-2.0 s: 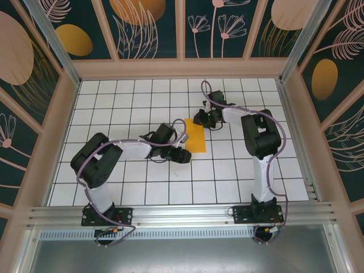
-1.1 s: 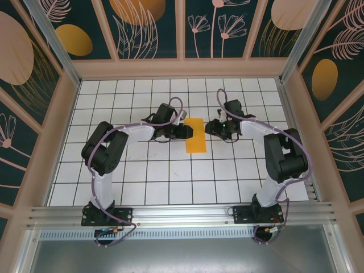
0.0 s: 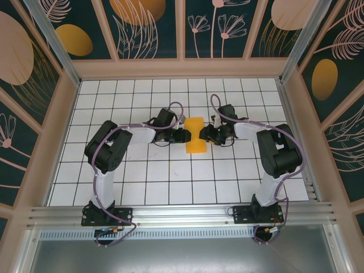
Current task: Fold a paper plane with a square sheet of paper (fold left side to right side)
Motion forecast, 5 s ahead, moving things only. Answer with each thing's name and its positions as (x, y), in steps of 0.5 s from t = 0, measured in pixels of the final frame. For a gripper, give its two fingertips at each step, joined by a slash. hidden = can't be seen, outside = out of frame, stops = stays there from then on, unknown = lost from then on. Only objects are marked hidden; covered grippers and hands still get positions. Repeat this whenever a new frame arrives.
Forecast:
robot's left gripper: (186, 139)/(191, 139) (181, 139)/(187, 140) (190, 146)/(200, 151) (194, 142)/(207, 149) (197, 143)/(203, 147) (200, 146)/(201, 146) (201, 142)/(201, 143) (196, 147)/(196, 147) (196, 145)/(196, 145) (192, 141)/(192, 141) (188, 139)/(188, 139)
robot's right gripper: (200, 138)/(207, 141) (199, 137)/(202, 139) (196, 133)/(199, 135) (195, 132)/(198, 135) (195, 132)/(198, 135) (195, 132)/(199, 135) (205, 121)/(211, 125) (206, 140)/(206, 140) (202, 146)/(203, 146) stops

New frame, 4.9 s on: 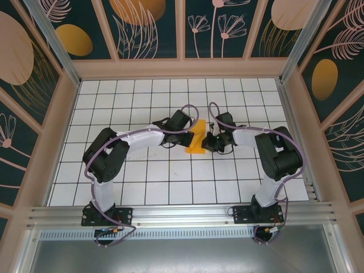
robot's right gripper: (202, 147)/(203, 148) (202, 147)/(203, 148) (202, 147)/(203, 148) (202, 147)/(203, 148) (202, 147)/(203, 148) (201, 137)/(202, 138) (192, 135)/(193, 136) (194, 138)/(195, 138) stops

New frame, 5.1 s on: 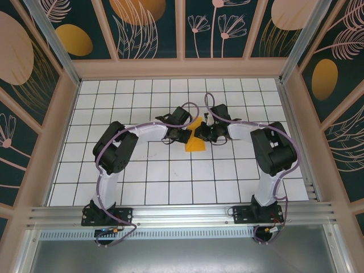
robot's left gripper: (185, 137)/(185, 137) (185, 137)/(185, 137) (182, 136)/(185, 137) (185, 136)/(191, 137) (193, 146)/(199, 148) (190, 147)/(196, 149) (190, 148)/(193, 149) (190, 148)/(192, 149) (190, 148)/(192, 149) (190, 149)/(191, 149) (185, 153)/(187, 154)

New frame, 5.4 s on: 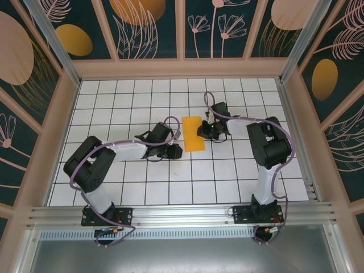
robot's left gripper: (179, 154)/(182, 154) (189, 148)/(192, 148) (188, 149)/(190, 149) (188, 149)/(189, 149) (188, 149)/(189, 149) (187, 149)/(189, 150) (178, 153)/(182, 154) (184, 132)/(192, 132) (189, 132)/(191, 132) (186, 132)/(187, 132) (184, 133)/(187, 133)
robot's right gripper: (198, 134)/(198, 134) (197, 134)/(198, 134) (192, 136)/(193, 136) (191, 140)/(191, 141) (197, 136)/(197, 136) (200, 132)/(200, 132) (200, 127)/(204, 129) (212, 125)/(219, 128) (210, 133)/(217, 136) (199, 128)/(205, 132) (194, 126)/(197, 128)

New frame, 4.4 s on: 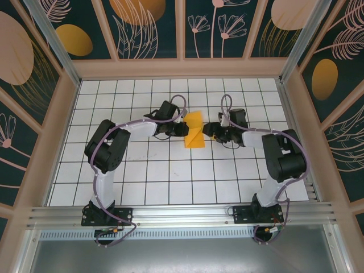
orange folded paper: (194, 130) (193, 130) (195, 115) (191, 105) (187, 103) (187, 102) (186, 105) (178, 123) (183, 138) (186, 140) (185, 141)
robot's left gripper: (187, 132)/(188, 132) (185, 133)/(187, 133) (163, 123)/(177, 122) (169, 115)/(178, 113) (180, 117)/(183, 115) (181, 115)/(181, 115) (181, 116)/(182, 116) (171, 134)/(172, 134) (181, 144)/(188, 148) (181, 133)/(193, 135) (156, 131)/(169, 130)
robot's right gripper: (202, 130)/(208, 134) (194, 126)/(198, 129) (198, 118)/(198, 118) (199, 99)/(199, 99) (190, 102)/(191, 102) (191, 101)/(192, 101) (212, 103)/(219, 106) (235, 118)/(246, 122) (235, 125)/(245, 130) (220, 130)/(229, 135) (192, 123)/(209, 127)

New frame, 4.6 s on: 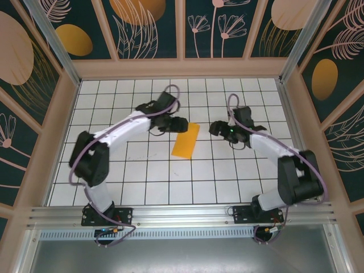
robot's left gripper: (173, 128)/(185, 129) (155, 132)/(167, 130) (151, 131)/(164, 129) (152, 134)/(165, 132) (156, 139)/(169, 137) (163, 145)/(172, 142) (171, 146)/(179, 143) (176, 145)/(180, 144) (178, 145)/(179, 145) stops
robot's right gripper: (212, 130)/(223, 135) (189, 124)/(206, 128) (178, 125)/(195, 128) (181, 124)/(197, 125) (176, 126)/(190, 128) (177, 127)/(191, 129) (178, 127)/(190, 129) (178, 127)/(190, 129) (182, 128)/(197, 130) (187, 148)/(201, 140) (175, 169)/(185, 155)

